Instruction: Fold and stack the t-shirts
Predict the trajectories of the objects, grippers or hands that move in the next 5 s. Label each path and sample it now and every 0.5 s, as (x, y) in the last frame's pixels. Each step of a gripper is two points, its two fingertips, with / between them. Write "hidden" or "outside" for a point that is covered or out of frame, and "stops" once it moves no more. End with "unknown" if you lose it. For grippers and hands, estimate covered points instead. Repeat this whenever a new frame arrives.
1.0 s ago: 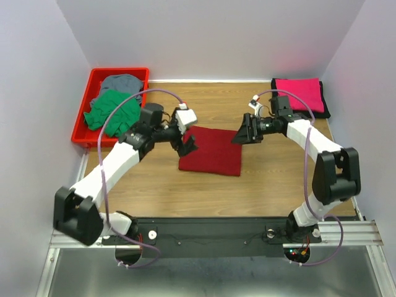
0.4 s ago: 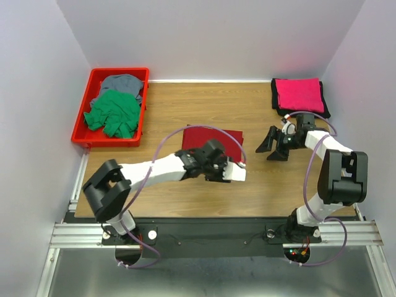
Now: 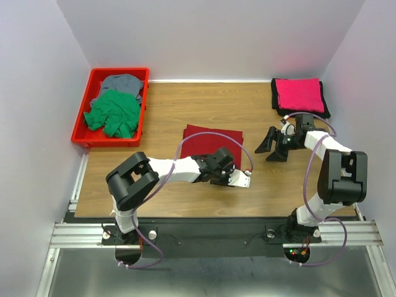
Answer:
dark red folded t-shirt: (212, 150) (212, 150) (212, 150) (211, 149) (211, 146) (214, 145) (215, 145) (222, 139) (244, 121) (265, 99) (272, 91)
robot's left gripper: (225, 173)/(224, 180) (229, 169)/(228, 175) (234, 163)/(233, 171) (234, 165)/(232, 171) (235, 160)/(235, 160) (241, 150)/(241, 150) (241, 151)/(241, 151) (236, 142)/(238, 153) (213, 120)/(219, 131) (201, 128)/(209, 139) (202, 127)/(209, 137)
robot's right gripper: (255, 152)/(266, 159) (254, 155)/(263, 164) (253, 154)/(262, 163) (253, 153)/(263, 162) (251, 144)/(258, 155) (239, 135)/(244, 147) (234, 130)/(238, 139) (236, 132)/(236, 132) (257, 104)/(257, 104) (272, 82)/(273, 82) (278, 76)/(278, 76)

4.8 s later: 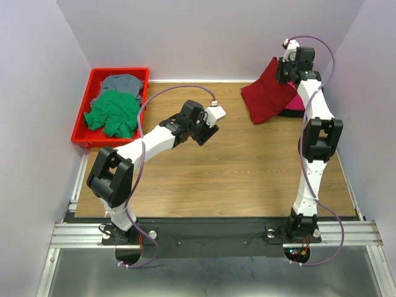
dark red folded t-shirt: (269, 93) (278, 86) (280, 82) (286, 78) (293, 80) (297, 84) (299, 88) (300, 90) (301, 93) stops
robot's left gripper: (201, 127)/(209, 138) (202, 128)/(210, 138) (202, 128)/(210, 138) (203, 128)/(211, 138) (205, 129)/(213, 139) (206, 129)/(213, 139) (206, 130)/(213, 140) (206, 129)/(213, 140) (202, 126)/(212, 140) (187, 109)/(200, 121) (163, 121)/(178, 132)
robot's right gripper: (276, 75)/(276, 75) (283, 68)/(283, 68) (285, 63)/(286, 63) (291, 56)/(291, 56) (304, 59)/(304, 59) (311, 67)/(311, 67) (316, 72)/(316, 72) (314, 75)/(328, 70) (313, 73)/(333, 66) (292, 65)/(313, 59) (260, 125)/(277, 123)

